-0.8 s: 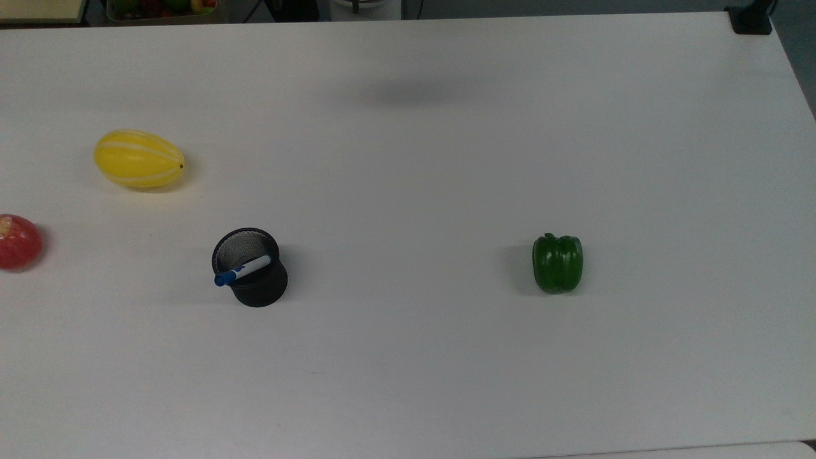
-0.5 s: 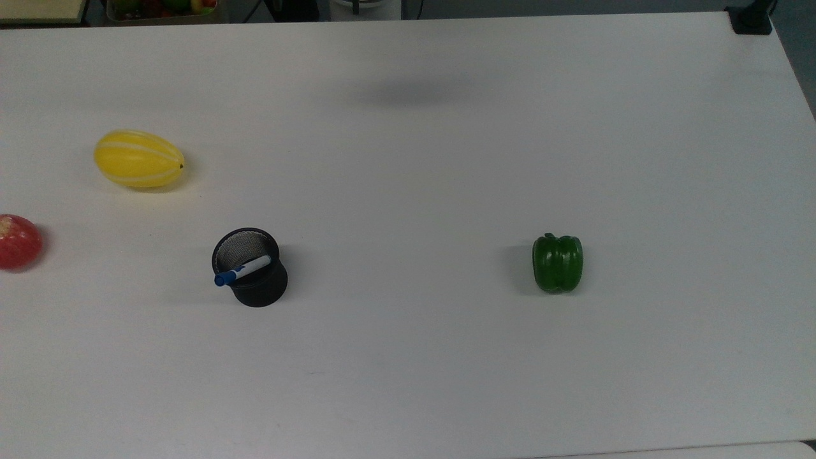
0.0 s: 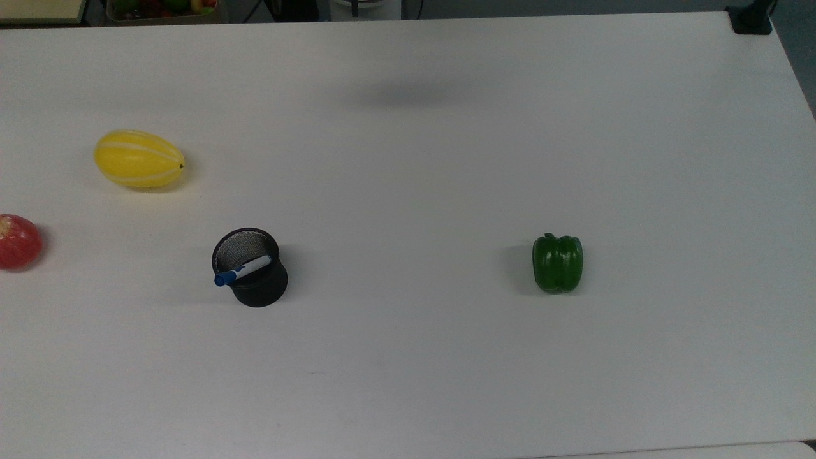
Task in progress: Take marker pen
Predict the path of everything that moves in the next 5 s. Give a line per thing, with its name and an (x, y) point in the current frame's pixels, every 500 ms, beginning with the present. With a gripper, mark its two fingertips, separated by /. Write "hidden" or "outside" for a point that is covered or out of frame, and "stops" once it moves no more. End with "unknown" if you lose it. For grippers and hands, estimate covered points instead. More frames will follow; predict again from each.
white marker pen with blue cap: (243, 270) (243, 270) (243, 270) (243, 270) (243, 270) (243, 270) (240, 270) (235, 270) (221, 260) (202, 235) (234, 192)
gripper: (280, 10)/(351, 12) (224, 49)/(294, 54) (183, 116)/(255, 125) (174, 207)/(242, 220) (184, 260)/(247, 273) (195, 276)/(241, 285) (212, 283)/(230, 287) (215, 285)/(227, 287) (200, 277)/(213, 280) (164, 230)/(179, 233) (199, 213)/(213, 216)

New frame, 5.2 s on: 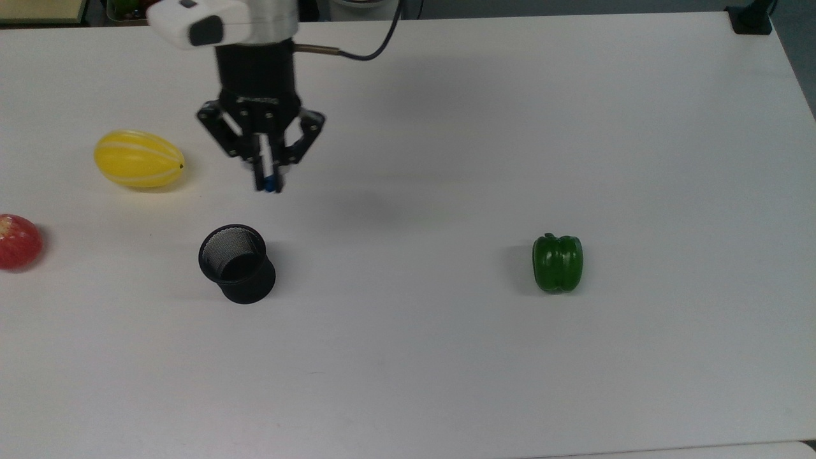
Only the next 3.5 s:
white marker pen with blue cap: (267, 161) (356, 116) (382, 100) (399, 134) (405, 155) (406, 166) stops
gripper: (259, 188)/(273, 190) (349, 141)/(361, 141) (375, 130)/(387, 130) (395, 173)/(406, 172) (402, 188)/(412, 188) (386, 186)/(427, 186) (376, 179)/(434, 179) (324, 73)/(392, 71)

